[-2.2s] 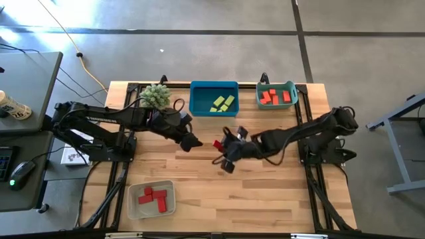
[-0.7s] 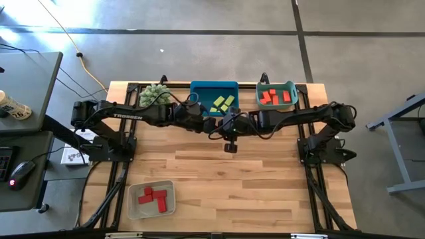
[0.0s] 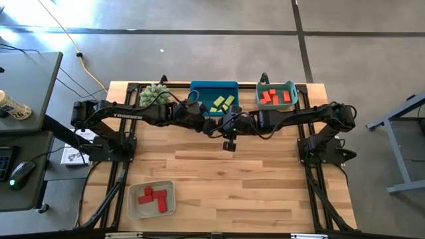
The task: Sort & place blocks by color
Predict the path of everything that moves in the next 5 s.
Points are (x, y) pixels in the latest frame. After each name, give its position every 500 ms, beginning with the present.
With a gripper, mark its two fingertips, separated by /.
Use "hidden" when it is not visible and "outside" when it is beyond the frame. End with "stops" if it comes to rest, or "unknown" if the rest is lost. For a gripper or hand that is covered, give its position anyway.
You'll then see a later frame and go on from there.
red rectangular block: hidden (214, 135) (190, 150) (163, 170) (154, 186) (149, 201) (148, 208) stops
robot's left gripper: (217, 128)/(218, 129) (217, 131)/(218, 132) (195, 142)/(196, 143) (163, 169)/(162, 171) (152, 187)/(152, 189) (155, 190)/(152, 196) (165, 171)/(162, 179) (162, 147)/(160, 155) (163, 145)/(160, 152) (166, 147)/(164, 153) (168, 140)/(167, 146)
robot's right gripper: (219, 130)/(220, 127) (218, 137)/(220, 128) (216, 138)/(221, 130) (214, 131)/(220, 124) (214, 129)/(221, 122) (214, 130)/(221, 123) (214, 130)/(221, 124) (214, 134)/(220, 128) (213, 135)/(220, 129) (210, 139)/(215, 131) (240, 115)/(245, 105)

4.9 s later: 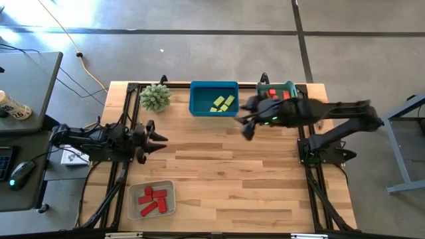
robot's right gripper: (233, 119)/(238, 109) (255, 117)/(260, 109) (260, 129)/(263, 122) (263, 132)/(266, 125) stops

